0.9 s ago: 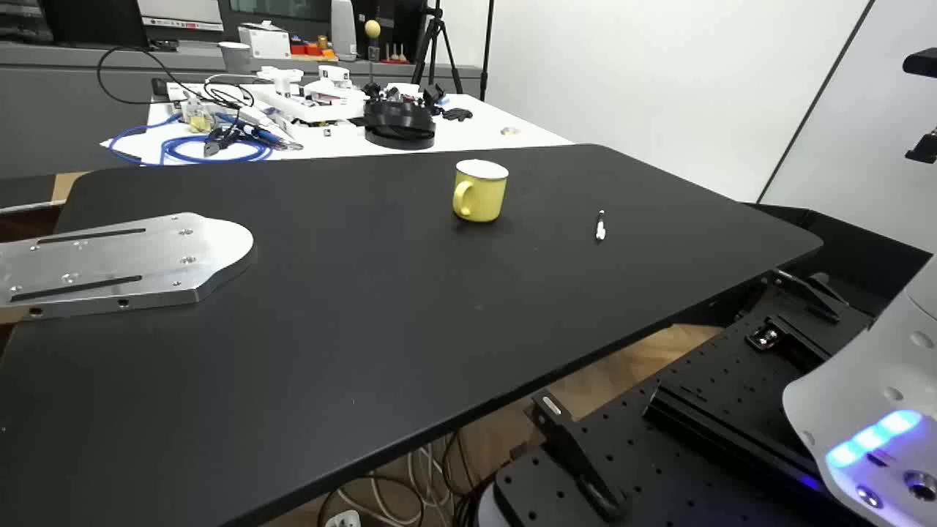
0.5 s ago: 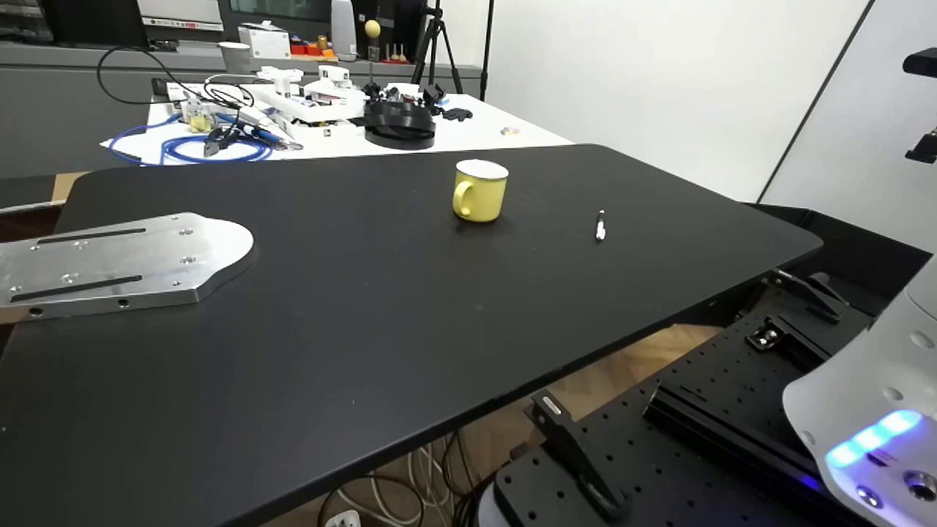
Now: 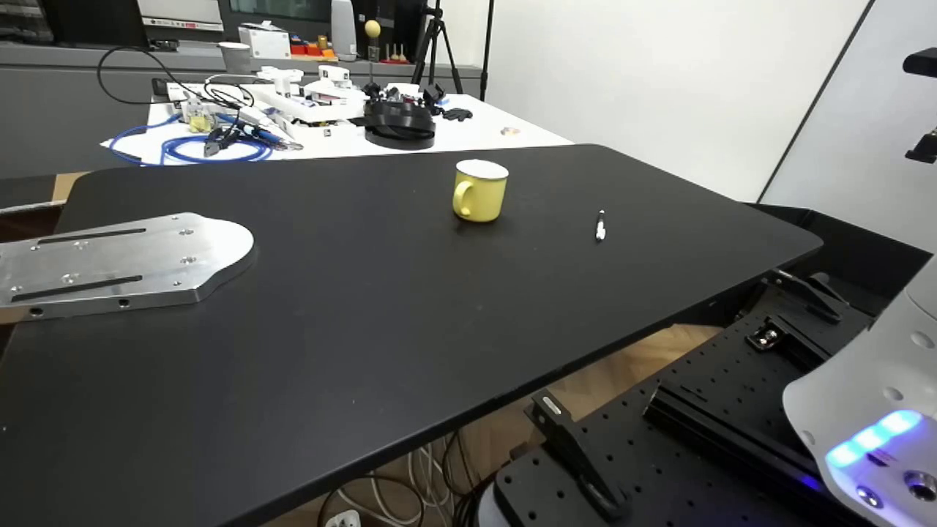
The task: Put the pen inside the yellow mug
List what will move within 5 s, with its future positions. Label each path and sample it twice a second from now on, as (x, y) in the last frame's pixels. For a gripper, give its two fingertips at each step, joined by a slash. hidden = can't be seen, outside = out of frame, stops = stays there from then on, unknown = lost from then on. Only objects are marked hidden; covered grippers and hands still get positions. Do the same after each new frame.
black and white pen: (600, 225) (600, 225) (600, 225) (600, 225) (600, 225) (600, 225) (600, 225) (600, 225) (600, 225) (603, 225) (619, 221)
gripper: outside outside (676, 36)/(620, 28) (640, 84)/(589, 75) (634, 95)/(584, 87) (636, 129)/(587, 117) (634, 174)/(586, 161) (635, 203)/(589, 192) (635, 230)/(590, 221) (615, 232)/(594, 227) (623, 227)/(617, 225)

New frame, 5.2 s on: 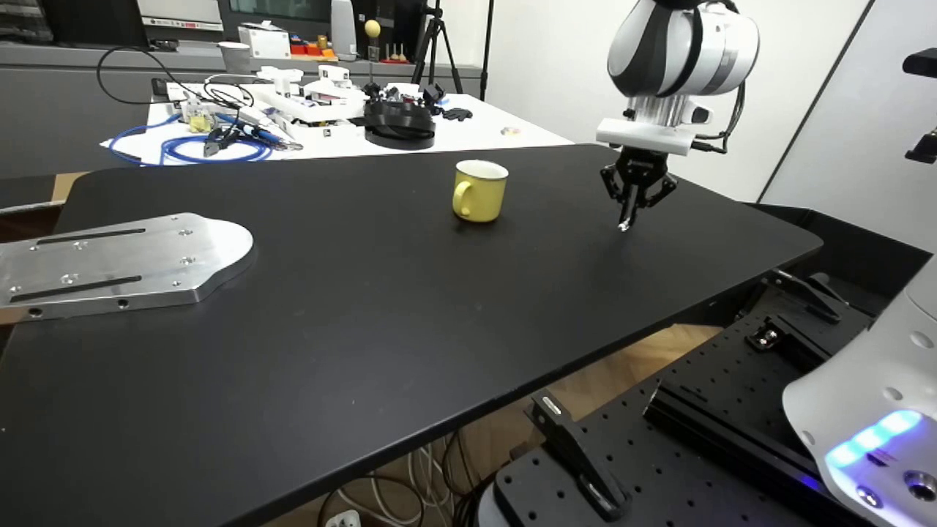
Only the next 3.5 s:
black and white pen: (625, 220) (596, 162) (549, 142) (502, 126) (481, 132) (475, 145) (473, 162) (472, 178)
gripper: (629, 222)/(623, 221) (599, 164)/(593, 162) (549, 129)/(544, 127) (502, 127)/(498, 125) (479, 135)/(475, 132) (487, 136)/(473, 126) (481, 96)/(453, 73) (478, 74)/(444, 48)

